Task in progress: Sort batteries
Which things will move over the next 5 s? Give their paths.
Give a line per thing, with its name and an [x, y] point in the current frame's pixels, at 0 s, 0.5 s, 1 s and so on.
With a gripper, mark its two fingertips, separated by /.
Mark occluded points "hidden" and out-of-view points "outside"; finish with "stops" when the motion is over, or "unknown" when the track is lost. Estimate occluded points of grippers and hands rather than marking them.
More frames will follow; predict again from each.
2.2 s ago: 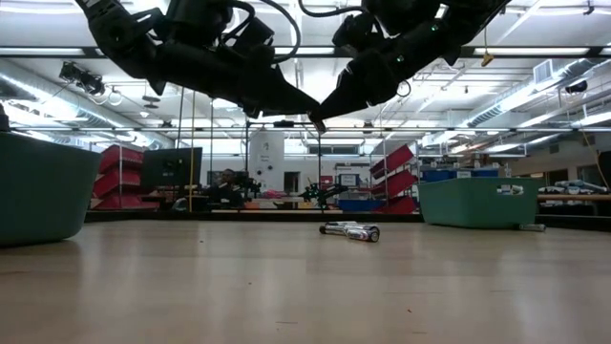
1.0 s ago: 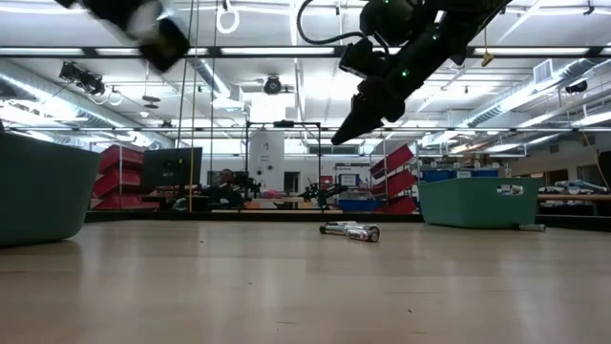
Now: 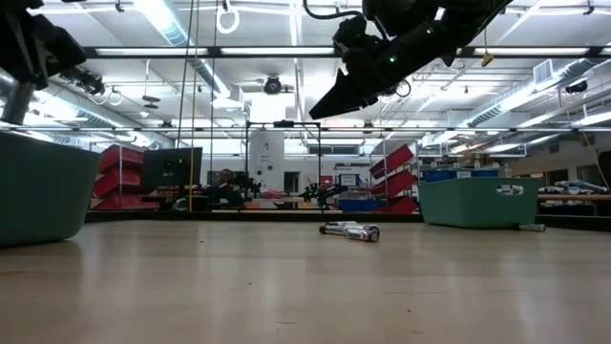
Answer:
dark cylindrical battery: [18, 101] [13, 125] hidden hidden hidden hidden hidden hidden hidden hidden hidden
robot's left gripper: [37, 86]/[30, 82] [9, 140]/[1, 139] [15, 172]/[5, 172] [16, 192]/outside [6, 165]/outside [78, 85]/[68, 84] [158, 62]/[155, 64] [185, 63]/[184, 65] [223, 73]/[224, 77] [238, 78]/[239, 82] [239, 111]/[240, 115]
robot's right gripper: [311, 115]/[312, 116] [311, 114]/[313, 115] [310, 114]/[312, 115] [310, 114]/[312, 115] [312, 117]/[314, 118] [315, 122]/[317, 123] [351, 164]/[351, 165] [343, 168]/[341, 168] [344, 216]/[344, 213] [346, 224]/[346, 220] [330, 206]/[336, 208]

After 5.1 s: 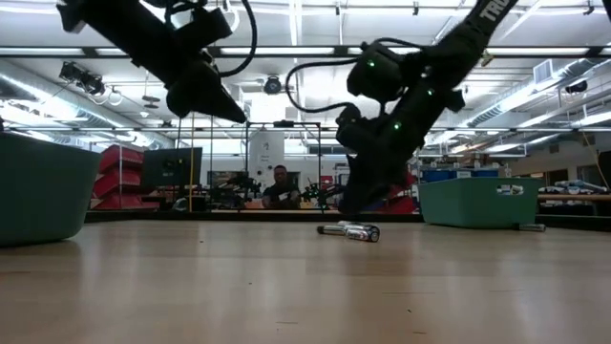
silver and red battery: [362, 234] [362, 234] [362, 234] [362, 234] [362, 234] [362, 234] [362, 234] [358, 235] [345, 236] [334, 236] [332, 236]
thick silver and black battery: [362, 231] [362, 231] [362, 231] [362, 231] [362, 231] [362, 231] [362, 231] [361, 231] [368, 231] [384, 232] [394, 232]
slim silver and black battery: [352, 226] [353, 226] [358, 226] [361, 226] [354, 226] [341, 226] [327, 226] [327, 226] [329, 226] [327, 200] [318, 158]
slim silver and black battery: [356, 227] [358, 227] [370, 229] [399, 229] [431, 229] [461, 229] [491, 229] [522, 229] [552, 229] [583, 230] hidden
robot's left gripper: [243, 115]/[244, 119] [253, 106]/[255, 110] [253, 105]/[255, 109] [253, 105]/[256, 109] [254, 105]/[256, 108] [272, 82]/[273, 83] [265, 131]/[261, 131] [283, 146]/[280, 146] [283, 149]/[281, 149] [295, 134]/[296, 136] [298, 135]/[298, 135]
robot's right gripper: [340, 212]/[347, 215] [334, 196]/[343, 199] [338, 227]/[347, 228] [340, 232]/[346, 232] [336, 229]/[337, 229] [316, 139]/[317, 139] [335, 185]/[336, 186] [328, 221]/[333, 220] [332, 234]/[336, 232] [333, 224]/[334, 223] [318, 142]/[319, 143]

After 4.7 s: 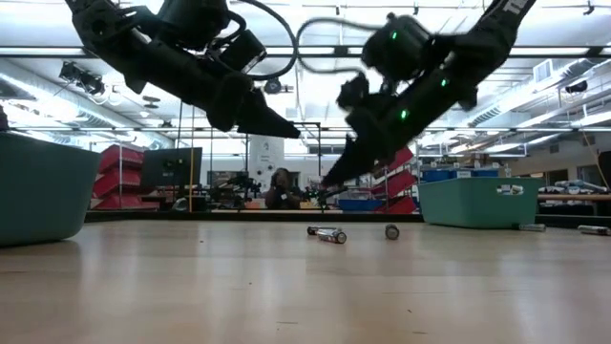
slim silver and black battery: [325, 183] [314, 142] [309, 125] [309, 124] [308, 124] [308, 124] [309, 124] [309, 124] [309, 124] [303, 121] [253, 88]
robot's left gripper: [298, 133]/[298, 134] [300, 129]/[302, 129] [304, 122]/[305, 122] [305, 120]/[305, 120] [309, 109]/[310, 106] [305, 123]/[305, 122] [309, 113]/[308, 111] [307, 118]/[307, 116] [307, 117]/[307, 117] [305, 114]/[306, 113] [249, 82]/[248, 79]
robot's right gripper: [324, 185]/[325, 185] [312, 130]/[312, 131] [308, 124]/[309, 124] [309, 125]/[309, 125] [308, 123]/[308, 123] [308, 124]/[309, 124] [308, 123]/[308, 123] [308, 123]/[308, 124] [308, 123]/[308, 123] [314, 124]/[317, 125] [357, 124]/[358, 124]

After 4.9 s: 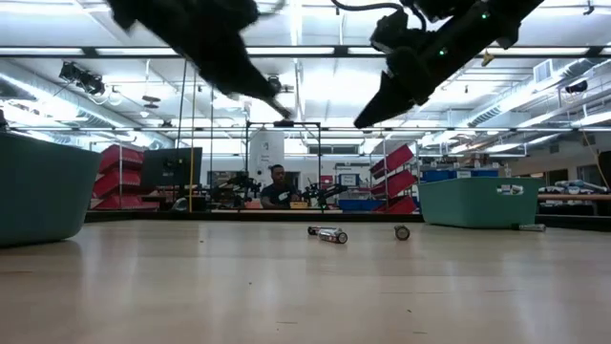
slim silver and black battery: [277, 106] [145, 49] [2, 111] hidden hidden hidden hidden hidden hidden hidden hidden
robot's left gripper: [275, 96]/[274, 94] [158, 28]/[155, 24] [1, 115]/outside [7, 162]/outside [42, 159]/[34, 156] [51, 159]/[44, 157] [48, 160]/[41, 157] [34, 159]/[26, 156] [19, 156]/outside [180, 84]/[174, 81] [236, 90]/[232, 93]
robot's right gripper: [355, 126]/[356, 126] [348, 127]/[351, 127] [345, 123]/[348, 123] [343, 119]/[346, 120] [333, 103]/[337, 106] [333, 103]/[337, 105] [322, 76]/[328, 80] [324, 101]/[328, 104] [315, 76]/[320, 79] [329, 104]/[330, 104] [454, 143]/[454, 143]

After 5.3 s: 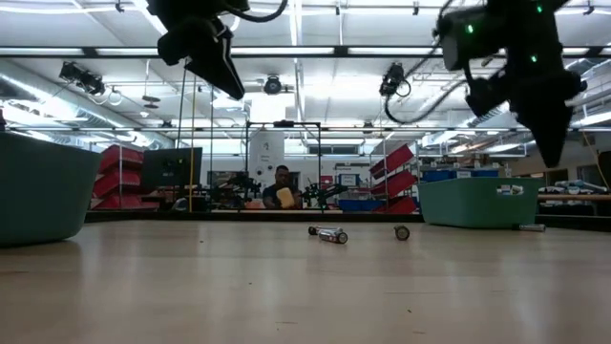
slim silver and black battery: [529, 227] [529, 227] [529, 227] [526, 227] [524, 227] [508, 222] [472, 200] [394, 125] [350, 100] [341, 103] [341, 102]
robot's left gripper: [242, 94]/[240, 97] [252, 105]/[251, 109] [259, 99]/[258, 103] [264, 94]/[263, 99] [263, 95]/[263, 100] [263, 96]/[263, 100] [293, 84]/[290, 84] [300, 73]/[300, 70] [329, 94]/[333, 90] [336, 94]/[339, 91] [338, 90]/[339, 87]
robot's right gripper: [556, 166]/[556, 166] [541, 209]/[541, 209] [547, 216]/[548, 215] [532, 224]/[539, 219] [527, 236]/[534, 232] [529, 238]/[530, 238] [472, 206]/[472, 206] [380, 106]/[380, 107] [346, 104]/[346, 104] [340, 105]/[340, 106] [340, 104]/[340, 104]

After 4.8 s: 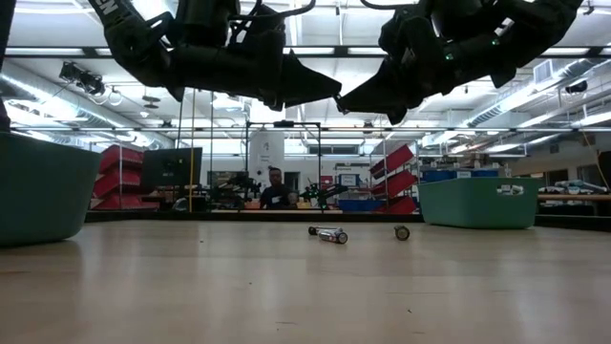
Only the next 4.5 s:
slim silver and black battery: [341, 102] [341, 102] [254, 56] [149, 35] [6, 99] hidden hidden hidden hidden hidden
robot's left gripper: [337, 91]/[340, 87] [338, 89]/[339, 88] [326, 65]/[327, 63] outside [35, 105]/[32, 101] [31, 140]/[24, 132] [53, 121]/[41, 111] [194, 43]/[191, 42] [220, 66]/[219, 69] [229, 55]/[229, 57]
robot's right gripper: [340, 104]/[340, 105] [340, 105]/[340, 105] [353, 103]/[352, 109] [362, 103]/[363, 107] [359, 96]/[360, 100] [358, 93]/[359, 98] [363, 108]/[365, 112] [396, 120]/[393, 122] [388, 155]/[381, 155] [391, 187]/[380, 183]

